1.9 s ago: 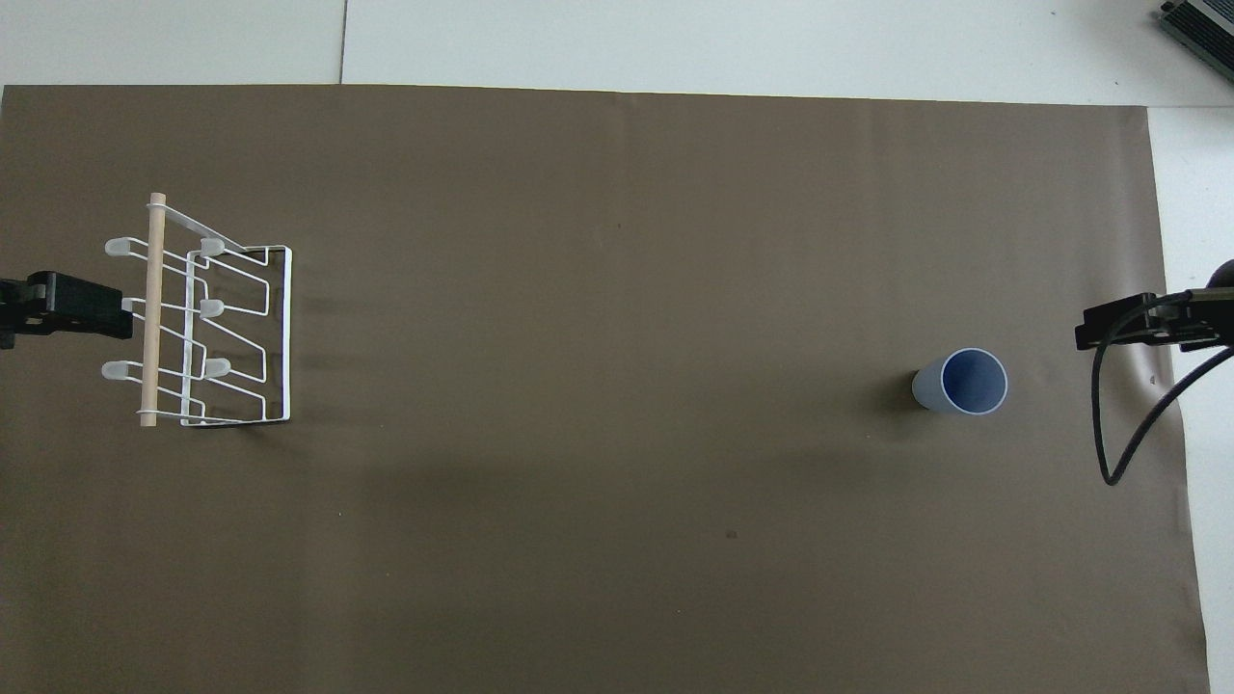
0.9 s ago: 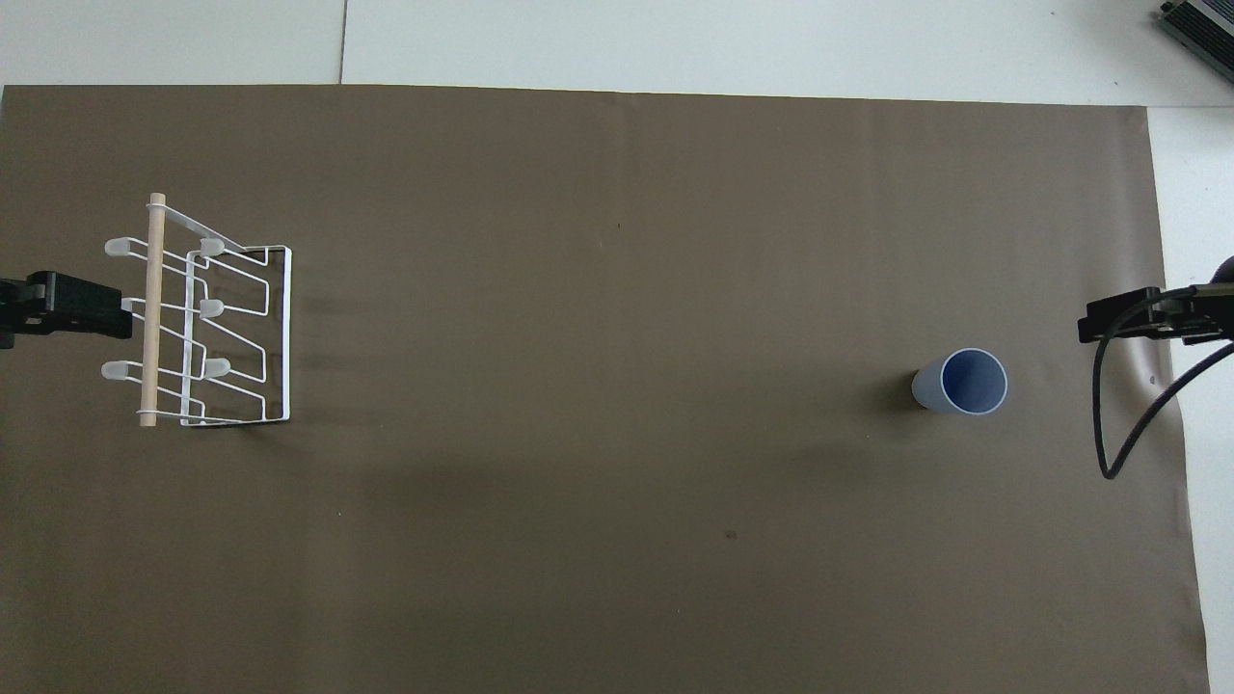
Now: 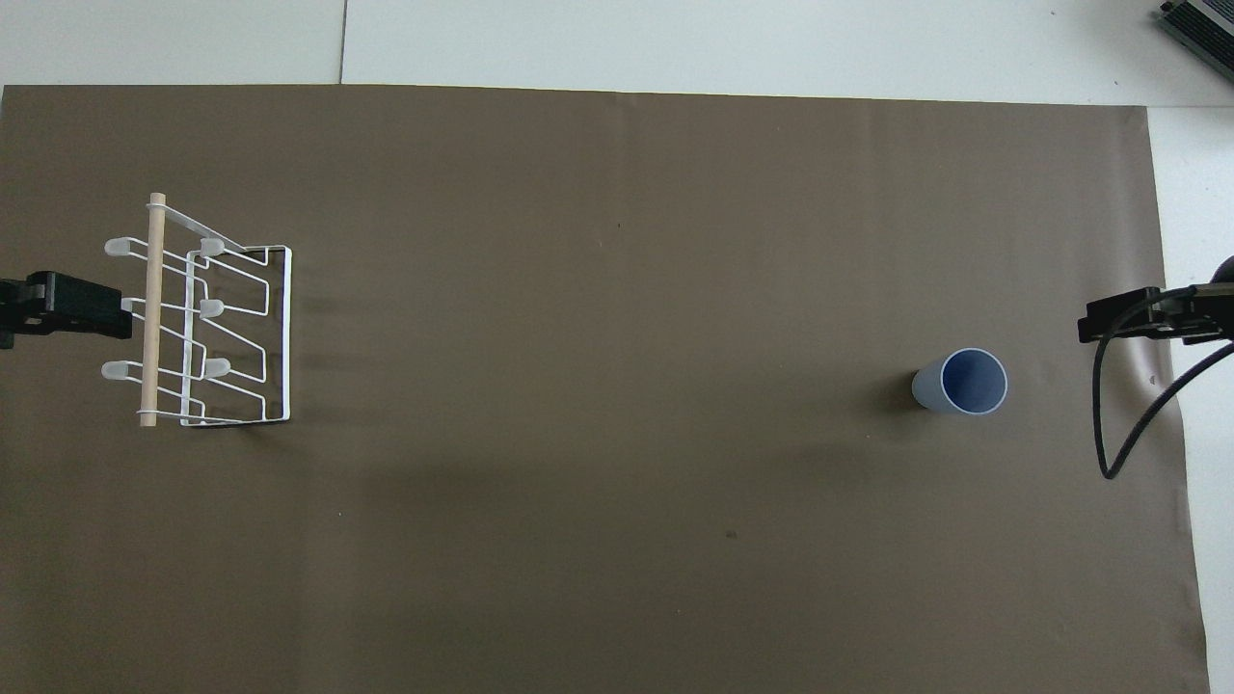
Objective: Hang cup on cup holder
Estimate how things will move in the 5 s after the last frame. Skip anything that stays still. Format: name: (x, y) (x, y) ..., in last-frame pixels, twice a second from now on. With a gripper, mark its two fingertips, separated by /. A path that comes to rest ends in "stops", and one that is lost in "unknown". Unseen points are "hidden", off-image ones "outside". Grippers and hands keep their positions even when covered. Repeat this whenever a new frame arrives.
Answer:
robot's right gripper: (1185, 333)/(1087, 331) (1185, 333)/(1087, 331) (1185, 333)/(1087, 331) (1185, 333)/(1087, 331) (1185, 333)/(1087, 331) (1185, 333)/(1087, 331) (1185, 333)/(1087, 331) (1185, 333)/(1087, 331) (1185, 333)/(1087, 331) (1185, 331)/(1087, 329) (1179, 302)/(1081, 300)

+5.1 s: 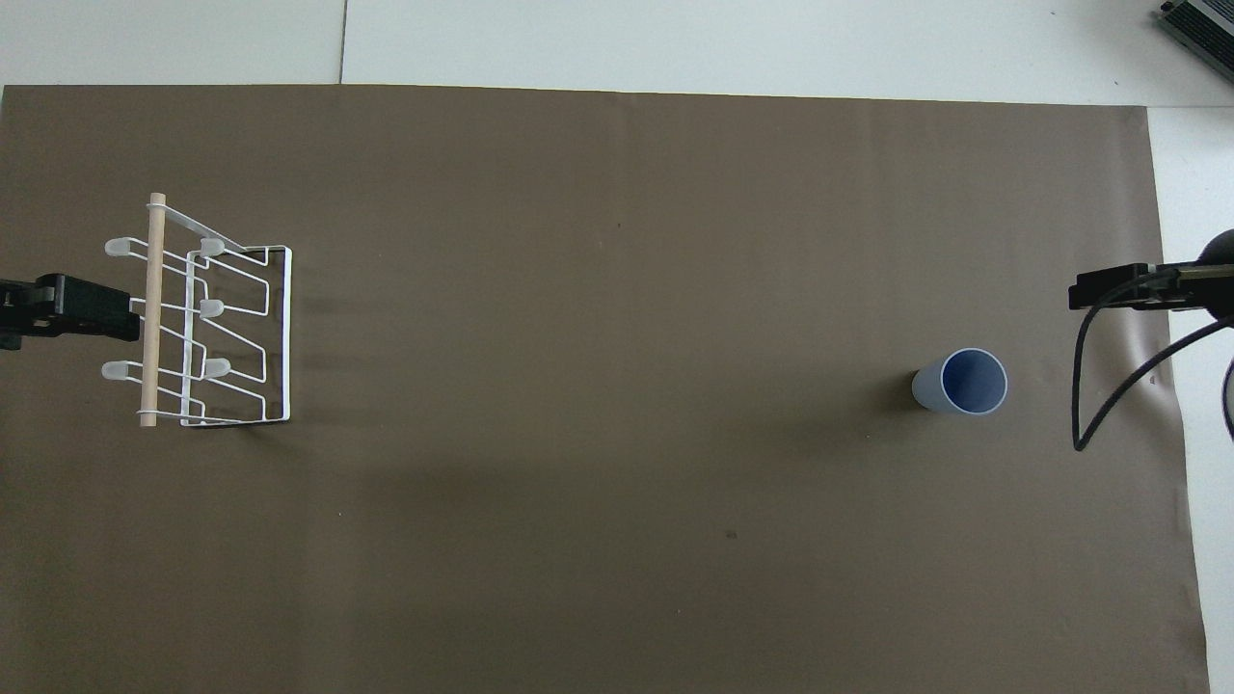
blue plastic cup: (960, 382) (960, 382) (960, 382) (960, 382) (960, 382) (960, 381) (961, 362) (971, 333) (895, 304) (768, 327) (656, 354)
robot's left gripper: (127, 327)/(14, 335) (128, 327)/(16, 336) (128, 328)/(16, 337) (130, 330)/(18, 339) (130, 331)/(18, 340) (130, 332)/(19, 341) (131, 332)/(20, 341) (128, 330)/(17, 339) (146, 307)/(52, 332) (201, 250)/(145, 325) (245, 230)/(246, 344)
robot's right gripper: (1172, 298)/(1076, 296) (1079, 328)/(997, 326) (1035, 357)/(961, 355) (1028, 358)/(955, 356) (1022, 377)/(952, 378) (1006, 375)/(961, 376) (985, 362)/(982, 362) (1006, 333)/(1002, 333) (917, 305)/(914, 305) (787, 329)/(784, 330) (680, 354)/(678, 354)

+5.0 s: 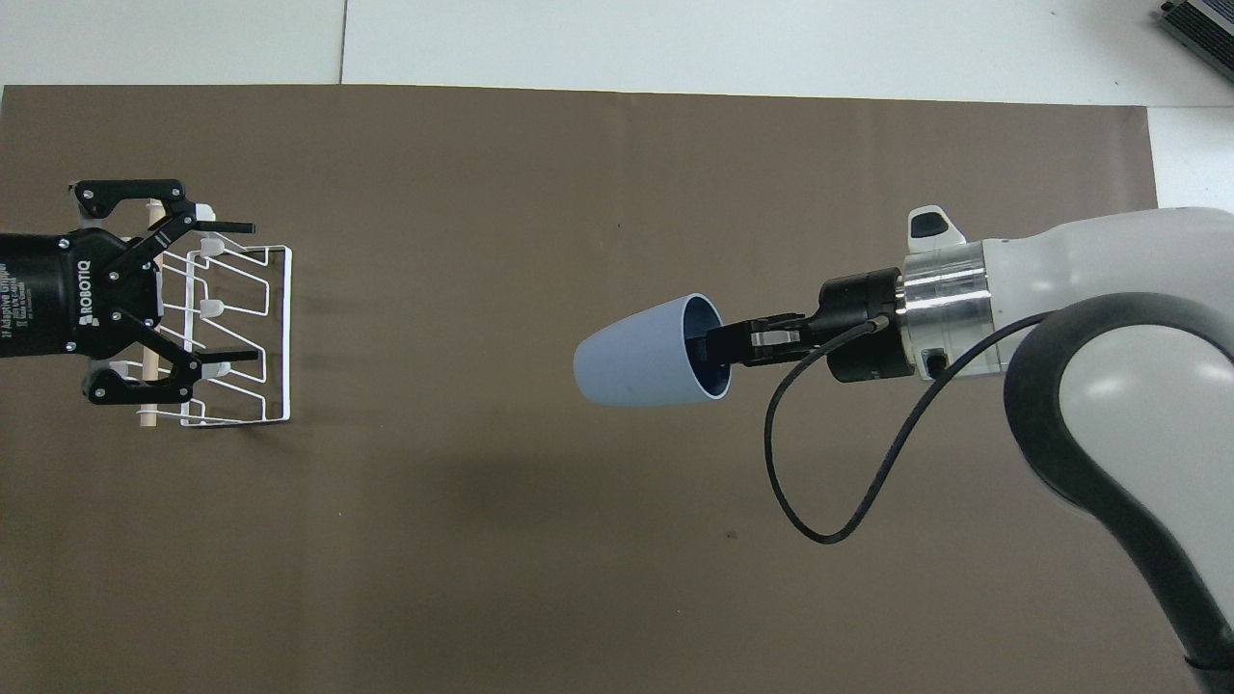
blue plastic cup: (654, 355) (549, 350) (460, 342) (453, 339) (453, 339) (457, 334) (458, 333) (456, 334) (455, 334) (433, 332) (381, 346)
robot's left gripper: (246, 230)/(247, 345) (350, 256)/(363, 367) (391, 293)/(397, 404) (354, 284)/(364, 400) (346, 255)/(366, 373) (403, 259)/(426, 380) (414, 267)/(435, 387) (434, 282)/(451, 389) (434, 287)/(448, 389) (409, 291)/(421, 386) (356, 302)/(362, 391)
robot's right gripper: (678, 354)/(676, 354) (570, 350)/(567, 350) (495, 344)/(492, 343) (485, 343)/(482, 342) (485, 343)/(482, 342) (490, 337)/(487, 337) (487, 339)/(485, 339) (488, 339)/(485, 339) (487, 342)/(484, 341) (514, 334)/(482, 314) (529, 338)/(477, 305)

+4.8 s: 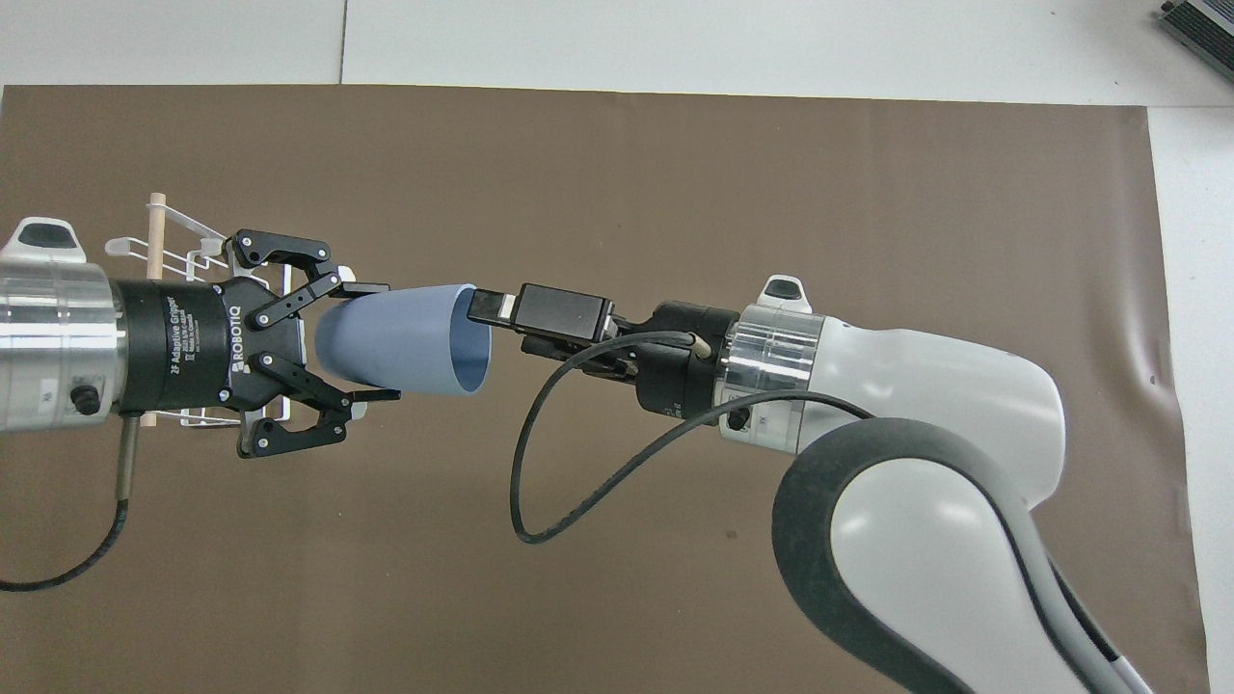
blue plastic cup: (405, 339) (346, 356) (266, 307) (194, 261) (175, 231) (190, 227) (196, 229) (183, 223) (209, 245) (234, 259) (240, 265)
robot's left gripper: (381, 295)/(391, 387) (326, 303)/(319, 390) (242, 245)/(216, 325) (138, 191)/(91, 256) (169, 179)/(109, 226) (194, 182)/(136, 224) (194, 183)/(135, 223) (178, 176)/(118, 217) (206, 203)/(147, 241) (218, 215)/(154, 256) (189, 183)/(111, 233)
robot's right gripper: (524, 337)/(476, 307) (542, 325)/(491, 290) (620, 305)/(550, 300) (765, 301)/(691, 321) (973, 313)/(896, 325) (1040, 326)/(958, 332) (1026, 328)/(989, 330) (1058, 323)/(1014, 325) (1123, 313)/(1072, 314) (1181, 321)/(1124, 321) (1184, 323)/(1126, 322)

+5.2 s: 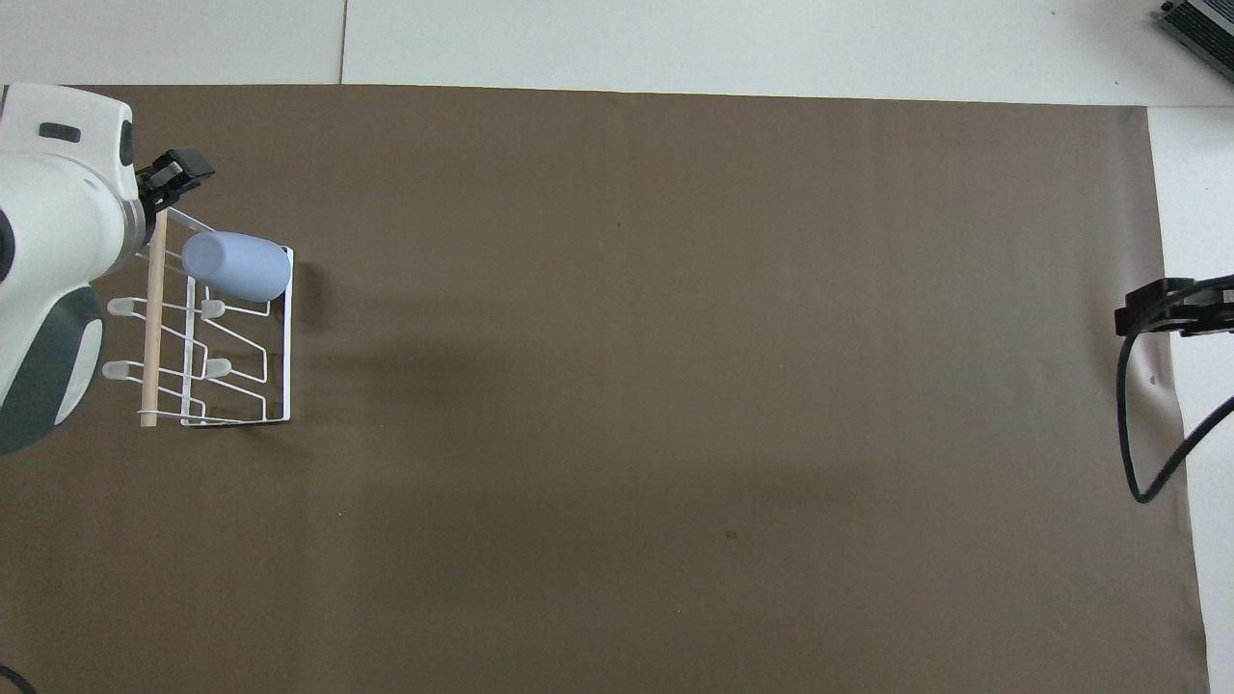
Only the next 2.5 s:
robot's left gripper: (184, 177)/(104, 228) (139, 206)/(30, 241) (141, 290)/(26, 304) (113, 325)/(2, 327) (139, 328)/(27, 323) (123, 338)/(12, 331)
robot's right gripper: (1185, 323)/(1124, 322) (1222, 321)/(1109, 319) (1219, 323)/(1107, 321) (1219, 324)/(1107, 322) (1226, 325)/(1112, 322) outside/(1130, 327)

